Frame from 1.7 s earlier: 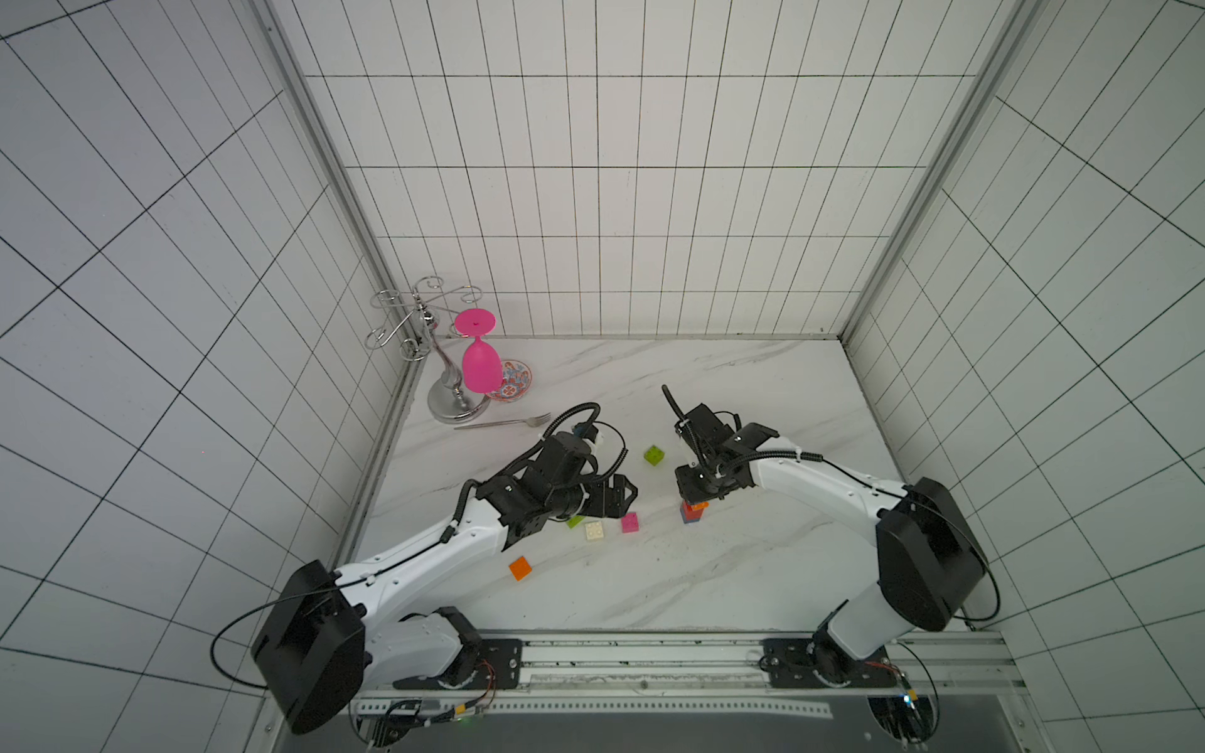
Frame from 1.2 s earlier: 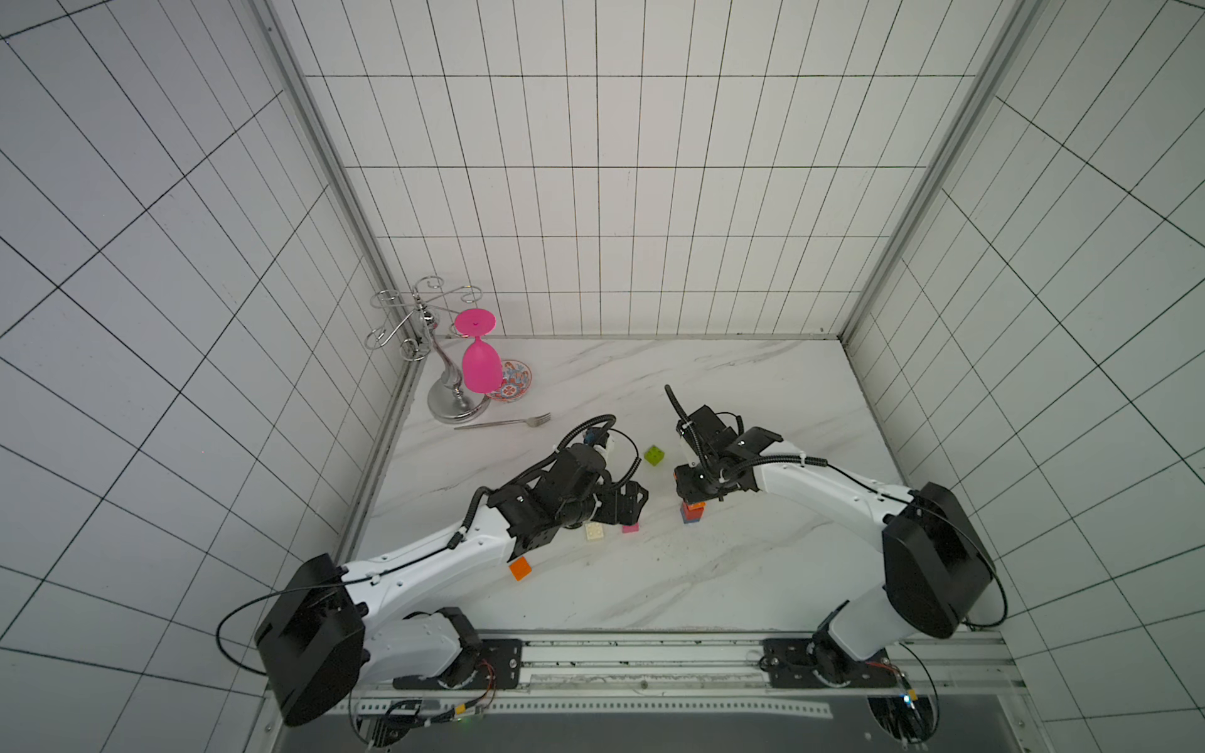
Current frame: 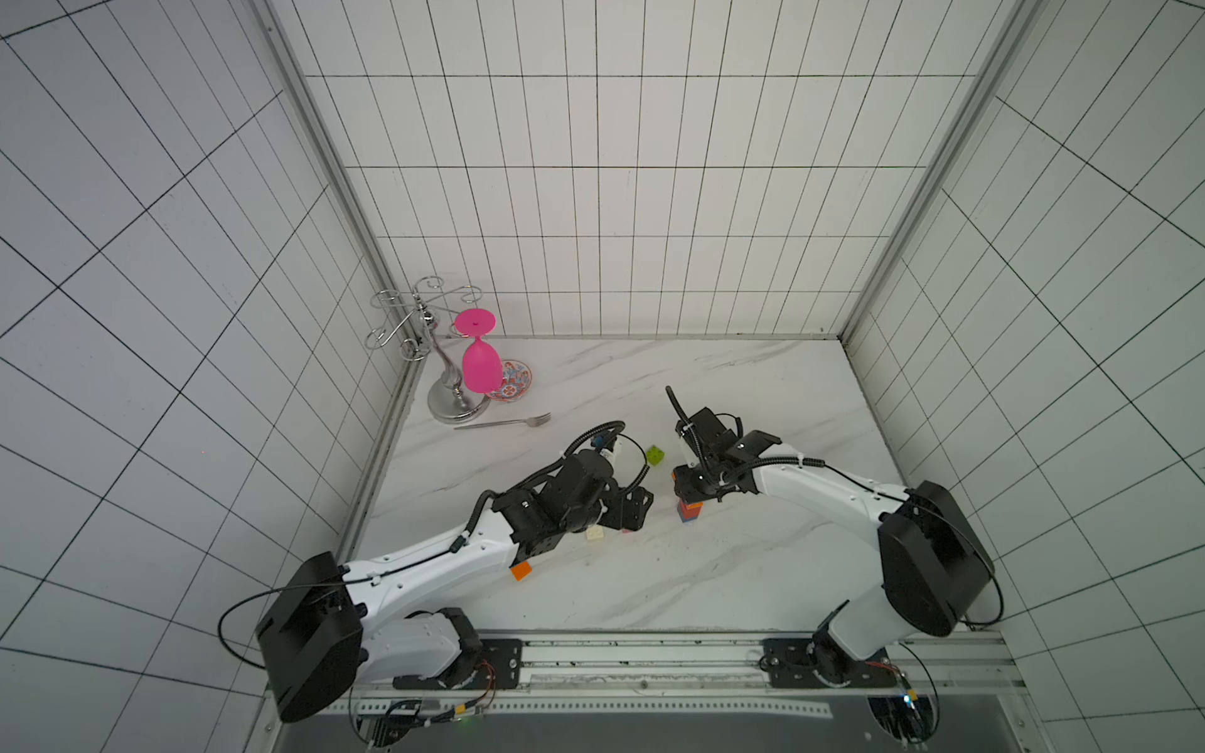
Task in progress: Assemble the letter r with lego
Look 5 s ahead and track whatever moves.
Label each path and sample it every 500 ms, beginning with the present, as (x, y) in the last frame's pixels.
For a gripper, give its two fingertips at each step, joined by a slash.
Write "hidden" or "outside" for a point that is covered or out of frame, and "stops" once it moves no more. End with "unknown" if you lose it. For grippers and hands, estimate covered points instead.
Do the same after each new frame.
blue, red and orange lego assembly: (689, 503) (687, 504) (685, 504) (682, 497) (686, 480) (689, 462) (691, 462) (693, 463) (696, 465) (695, 462) (706, 455)
robot's left gripper: (608, 489)/(651, 498) (604, 488)/(647, 497) (596, 482)/(639, 491) (579, 476)/(622, 481) (568, 441)/(613, 440) (606, 448)/(651, 455) (610, 471)/(654, 477) (598, 469)/(642, 471) (567, 473)/(608, 468) stops
robot's right gripper: (679, 490)/(693, 487) (673, 495)/(687, 489) (672, 496)/(685, 491) (670, 496)/(684, 491) (675, 470)/(687, 471) (686, 449)/(695, 455) (693, 449)/(708, 459) (691, 450)/(726, 461) (676, 471)/(718, 465) (680, 470)/(711, 466) (683, 469)/(721, 462)

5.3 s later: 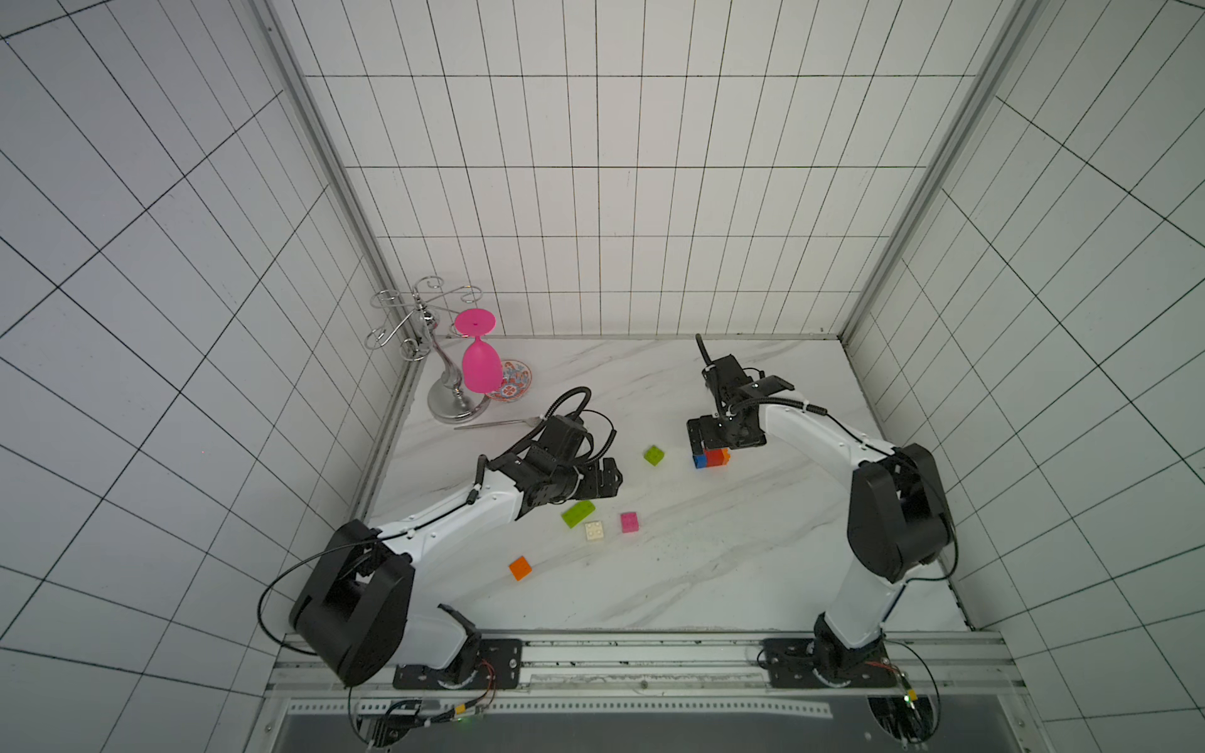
robot's left gripper: (578, 484)/(620, 479) (554, 498)/(585, 486) (587, 496)/(612, 485) (599, 475)/(623, 463) (599, 476)/(623, 463) (592, 475)/(616, 463) (572, 519)/(595, 506) (571, 526)/(591, 510) stops
robot's right gripper: (693, 446)/(736, 440) (642, 475)/(671, 456) (645, 454)/(667, 438) (648, 457)/(661, 446) (649, 458)/(660, 449) (650, 458)/(661, 451) (638, 499)/(654, 498) (625, 515)/(641, 514) stops

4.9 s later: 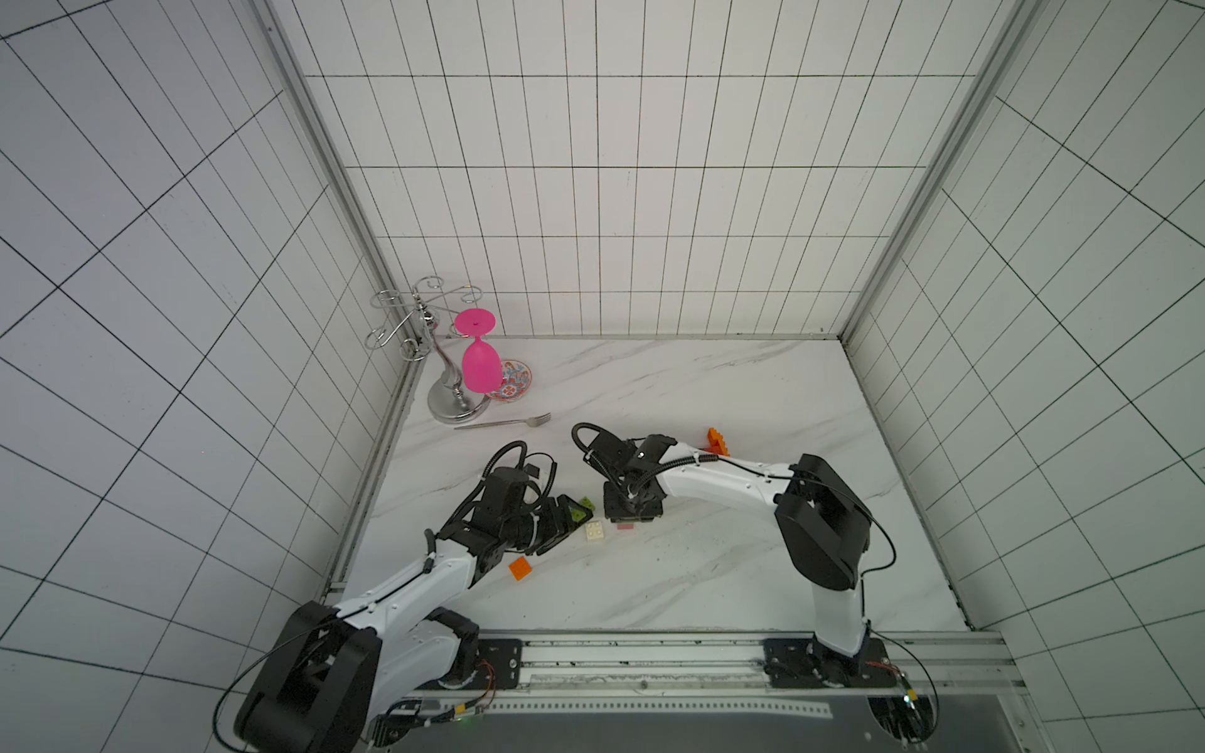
pink lego brick: (625, 520) (625, 520) (627, 518) (629, 518) hidden hidden (595, 525) (595, 527) (595, 527) (628, 516) (653, 508)
cream lego brick: (593, 531) (593, 531) (593, 531) (593, 531) (593, 531) (593, 531) (593, 531) (593, 531) (595, 531) (628, 520) (653, 512)
robot's left gripper: (571, 530)/(591, 514) (568, 527)/(589, 512) (565, 527)/(584, 511) (555, 522)/(569, 499) (542, 521)/(551, 496) (543, 522)/(552, 498) (543, 523)/(552, 499) (543, 524)/(552, 500) (544, 525)/(553, 501) (558, 520)/(576, 502) (560, 520)/(584, 505)
robot's right gripper: (617, 515)/(633, 515) (618, 514)/(634, 513) (620, 516)/(636, 513) (627, 516)/(642, 511) (591, 517)/(606, 511) (589, 520)/(605, 516) (587, 523)/(603, 520) (586, 525)/(602, 522) (586, 529)/(602, 525) (612, 525)/(626, 518) (645, 511)/(659, 504)

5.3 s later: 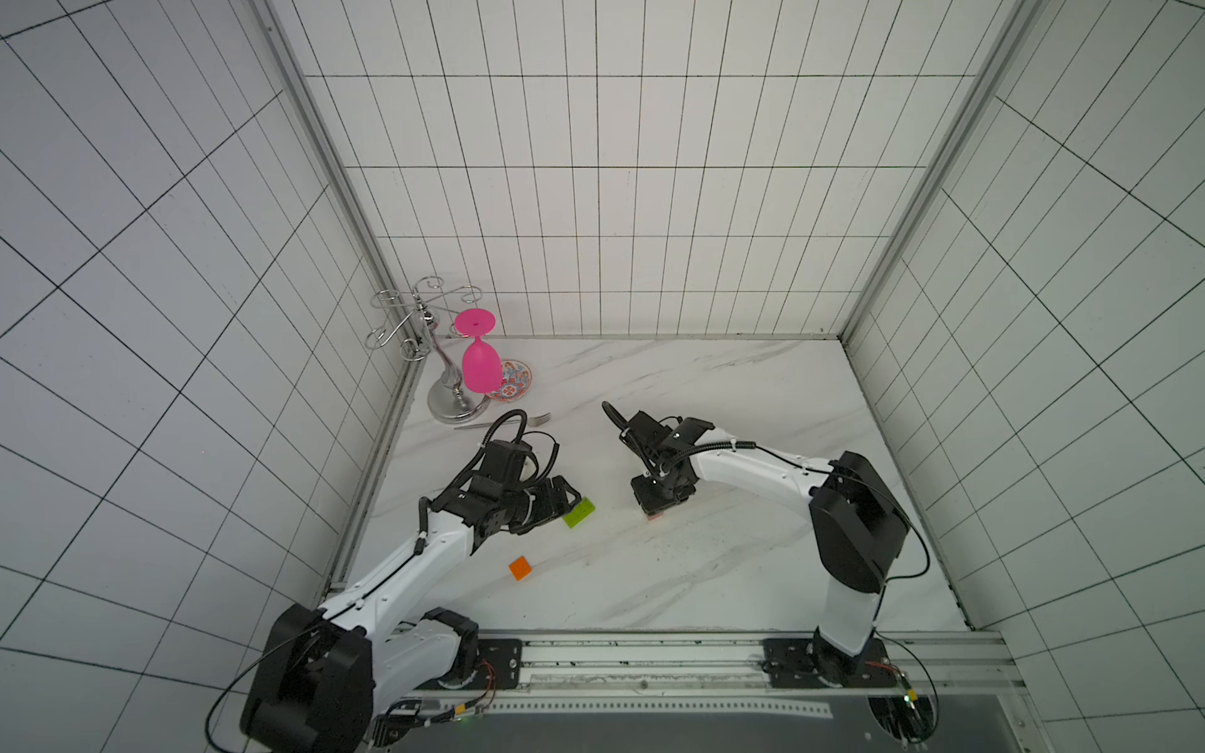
long green lego brick: (578, 512) (578, 512) (578, 512) (578, 512) (579, 513) (581, 514) (582, 514) (582, 514) (640, 486) (641, 485) (651, 480)
robot's left gripper: (550, 512)/(580, 498) (509, 522)/(543, 501) (490, 526)/(514, 495) (485, 503)/(507, 472) (481, 502)/(504, 472) (480, 502)/(503, 472) (480, 501)/(503, 471) (481, 507)/(506, 477) (506, 561)/(526, 545) (512, 573)/(521, 565) (514, 571)/(520, 566)
robot's right gripper: (645, 509)/(661, 502) (615, 477)/(653, 468) (569, 483)/(609, 490) (565, 489)/(600, 501) (569, 502)/(599, 513) (573, 508)/(595, 516) (573, 512)/(593, 518) (575, 512)/(589, 514) (628, 479)/(643, 476) stops

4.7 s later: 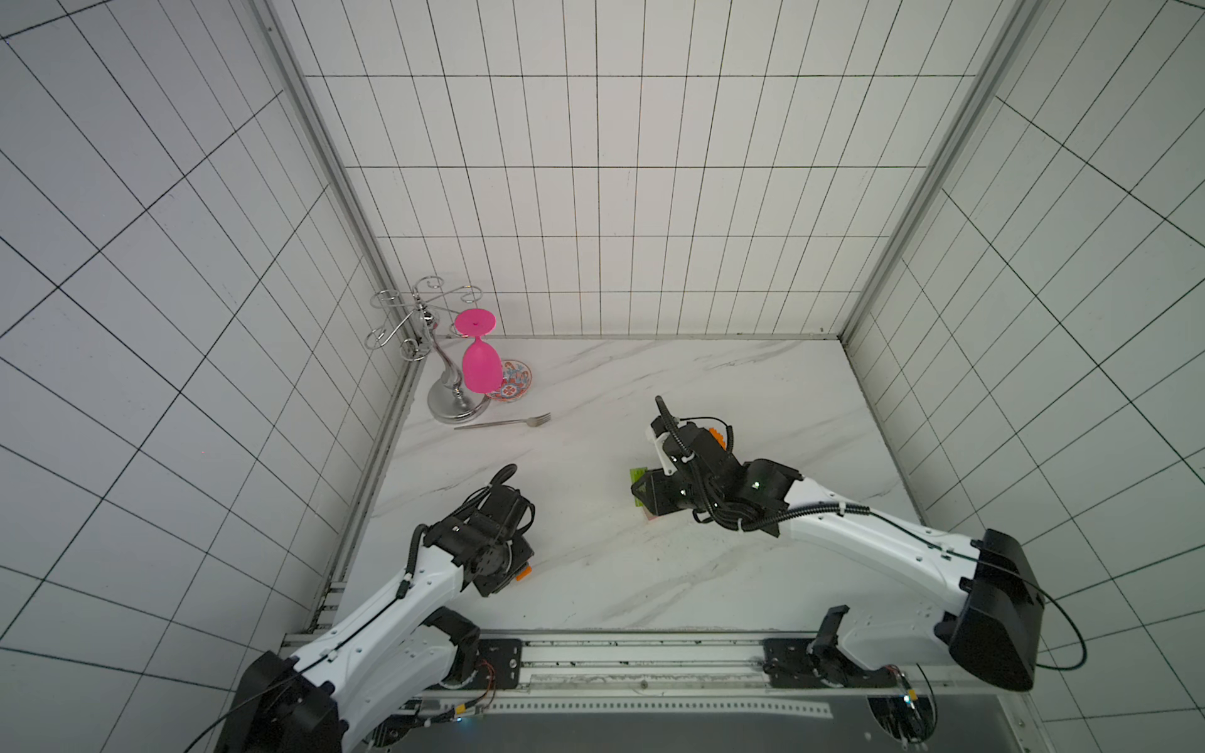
long green lego brick: (642, 484) (657, 478) (671, 472) (670, 474) (644, 486) (618, 517) (610, 534) (612, 533) (612, 533) (612, 533) hidden
small orange lego brick: (520, 567) (548, 556) (576, 545) (595, 537) stops
robot's left gripper: (512, 570)/(520, 563) (523, 564)/(526, 561) (569, 545)/(573, 543) (587, 534)/(598, 529) (556, 497)/(570, 486) (534, 483)/(541, 467) stops
robot's right gripper: (635, 487)/(649, 484) (632, 487)/(646, 484) (664, 473)/(678, 472) (666, 486)/(678, 479) (638, 479)/(645, 466) (616, 540)/(613, 524) stops

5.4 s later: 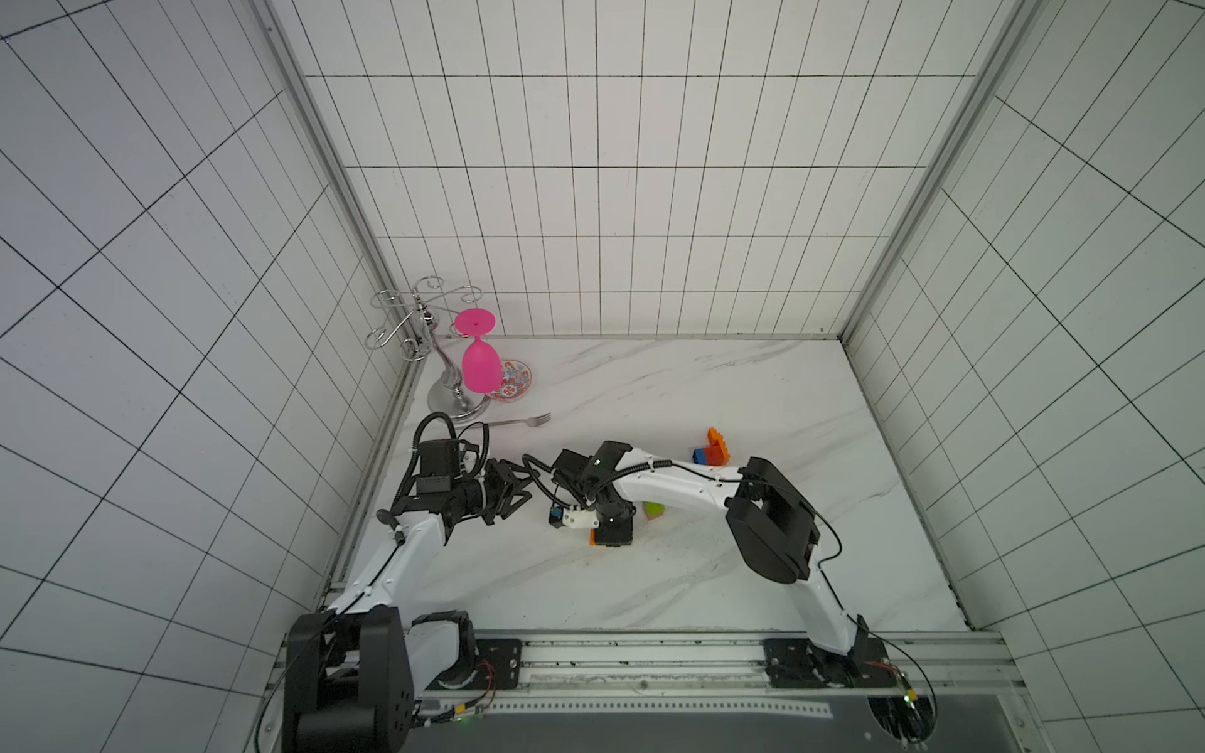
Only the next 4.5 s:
small orange lego brick: (599, 537) (599, 537) hidden (631, 462) (641, 469) (644, 473) (642, 478) (637, 474) stops
robot's left gripper: (531, 490)/(539, 474) (530, 491)/(537, 475) (508, 480)/(520, 465) (559, 490)/(576, 481) (616, 510)/(630, 503) (623, 519)/(635, 510) stops
robot's right gripper: (617, 545)/(617, 530) (618, 545)/(618, 530) (611, 546)/(614, 531) (646, 481)/(658, 474) (653, 487)/(667, 484) (646, 491)/(659, 488) stops

